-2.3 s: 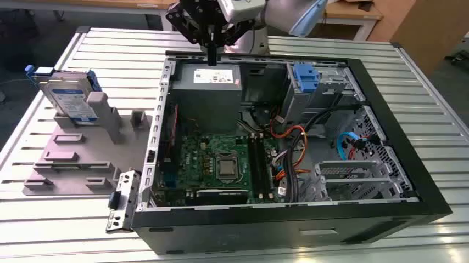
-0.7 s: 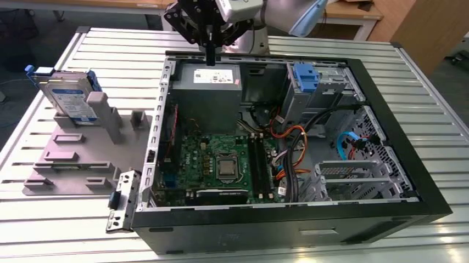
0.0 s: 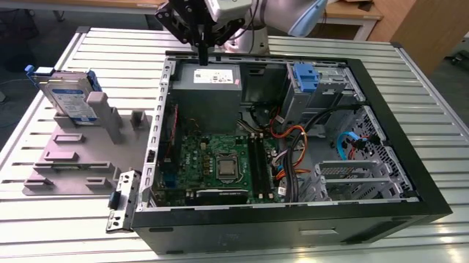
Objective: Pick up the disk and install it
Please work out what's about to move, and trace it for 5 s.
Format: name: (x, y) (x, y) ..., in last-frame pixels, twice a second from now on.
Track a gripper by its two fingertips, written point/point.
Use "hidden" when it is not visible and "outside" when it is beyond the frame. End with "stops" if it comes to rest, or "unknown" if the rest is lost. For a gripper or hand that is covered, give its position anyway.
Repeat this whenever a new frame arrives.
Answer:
robot gripper: (202, 65)/(206, 65) (197, 65)/(202, 65) (192, 65)/(197, 65) (187, 64)/(192, 64) (184, 64)/(190, 64) (182, 64)/(187, 64) (179, 64)/(184, 64) (177, 64)/(182, 64) (174, 64)/(178, 64) stops

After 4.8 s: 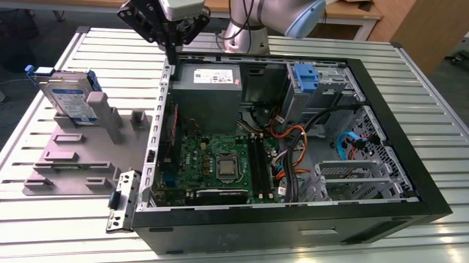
robot gripper: (171, 64)/(175, 64) (170, 64)/(175, 64) (169, 64)/(174, 64) (168, 64)/(172, 64) (166, 64)/(171, 64) (165, 64)/(170, 64) (163, 64)/(168, 64) (161, 64)/(167, 64) stops

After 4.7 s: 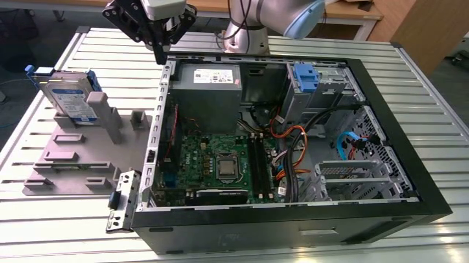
robot gripper: (159, 64)/(164, 64) (157, 64)/(163, 64) (153, 64)/(158, 64) (146, 64)/(151, 64) (136, 65)/(141, 65) (125, 65)/(130, 65) (115, 66)/(120, 65) (106, 66)/(111, 65) (99, 66)/(104, 66) (93, 66)/(98, 66) (89, 66)/(93, 66)

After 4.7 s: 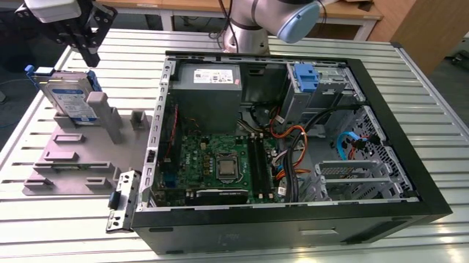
robot gripper: (91, 66)/(95, 66) (87, 66)/(92, 66) (83, 66)/(88, 66) (79, 66)/(84, 66) (76, 66)/(81, 66) (73, 66)/(78, 65) (72, 64)/(77, 63) (71, 62)/(76, 62) (70, 61)/(75, 60) (65, 59)/(70, 58) (61, 60)/(66, 59)

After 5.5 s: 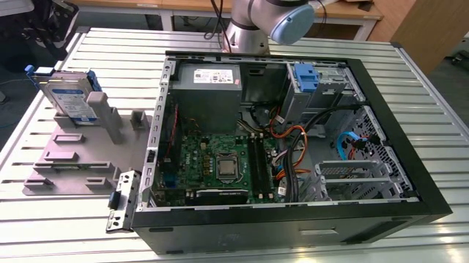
robot gripper: (59, 60)/(64, 59) (59, 60)/(64, 59) (58, 60)/(63, 59) (58, 61)/(63, 60) (57, 61)/(62, 60) (57, 61)/(61, 61) (56, 61)/(61, 61) (55, 61)/(60, 61) (51, 61)/(55, 61) (50, 64)/(54, 63) (50, 66)/(54, 65)

